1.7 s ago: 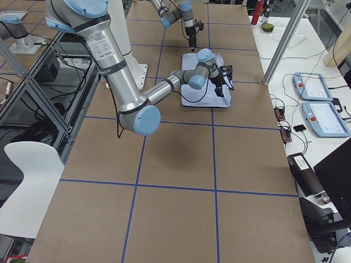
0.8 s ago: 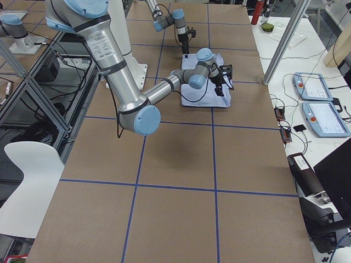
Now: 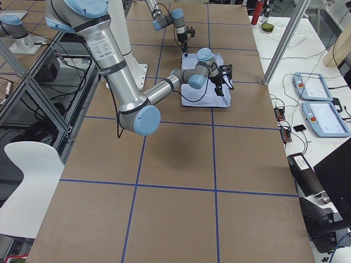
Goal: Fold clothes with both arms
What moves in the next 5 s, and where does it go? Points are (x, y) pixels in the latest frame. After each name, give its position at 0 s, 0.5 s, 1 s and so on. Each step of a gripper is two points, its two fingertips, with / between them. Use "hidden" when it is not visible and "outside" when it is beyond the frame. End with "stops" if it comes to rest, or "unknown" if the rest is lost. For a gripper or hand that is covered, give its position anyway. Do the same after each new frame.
light blue shirt: (206, 81) (207, 76) (208, 71) (210, 68) (214, 68) (218, 68) stops
robot's left gripper: (186, 56)/(186, 56) (189, 49)/(189, 49) (216, 44)/(216, 44) (237, 48)/(237, 48) (241, 46)/(241, 48) (234, 37)/(233, 43) (232, 36)/(230, 41) stops
robot's right gripper: (223, 84)/(222, 96) (223, 84)/(222, 95) (222, 83)/(221, 94) (220, 80)/(219, 91) (217, 75)/(216, 86) (208, 69)/(204, 79) (197, 75)/(191, 84) (192, 78)/(187, 85) (191, 80)/(186, 87) stops

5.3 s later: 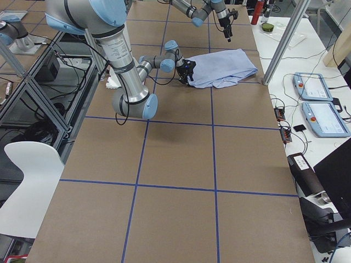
light blue shirt: (219, 68) (220, 68) (220, 68) (220, 68) (220, 68) (220, 68) (220, 68) (220, 67) (215, 67) (208, 67) (201, 67)
robot's left gripper: (231, 37)/(229, 42) (231, 37)/(229, 42) (224, 37)/(222, 41) (199, 43)/(199, 45) (185, 53)/(189, 53) (181, 57)/(186, 57) (179, 59)/(183, 60) (177, 62)/(181, 62) (178, 63)/(180, 63) (177, 56)/(178, 56) (169, 38)/(169, 38)
robot's right gripper: (192, 81)/(189, 86) (191, 81)/(191, 82) (191, 81)/(191, 81) (192, 79)/(191, 80) (192, 79)/(191, 80) (192, 78)/(192, 78) (193, 75)/(192, 76) (193, 75)/(193, 76) (193, 75)/(193, 76) (190, 75)/(190, 76) (174, 62)/(174, 62)

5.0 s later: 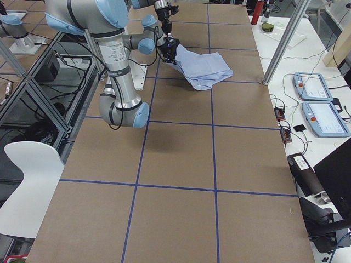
robot's left gripper: (169, 38)/(169, 38) (174, 36)/(174, 36) (188, 41)/(188, 41) (200, 45)/(200, 45) (210, 49)/(210, 49) (213, 52)/(214, 52) (213, 49)/(215, 52) (214, 39)/(214, 44) (214, 22)/(211, 27) outside/(210, 2) outside
robot's right gripper: (174, 62)/(174, 63) (173, 58)/(173, 59) (191, 57)/(191, 58) (209, 57)/(209, 57) (216, 63)/(216, 64) (218, 67)/(218, 67) (221, 60)/(220, 62) (227, 50)/(226, 57) (226, 69)/(228, 78) (224, 99)/(229, 111) (202, 137)/(208, 154)

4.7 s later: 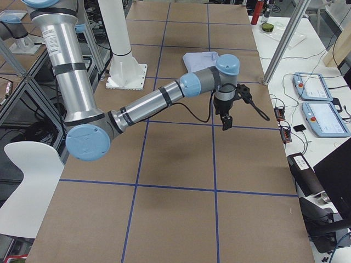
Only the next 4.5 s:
robot's right gripper: (218, 115)/(224, 129) (191, 149)/(194, 167) (183, 158)/(184, 178) (182, 163)/(181, 181) (177, 166)/(177, 185) (177, 161)/(177, 180) stops

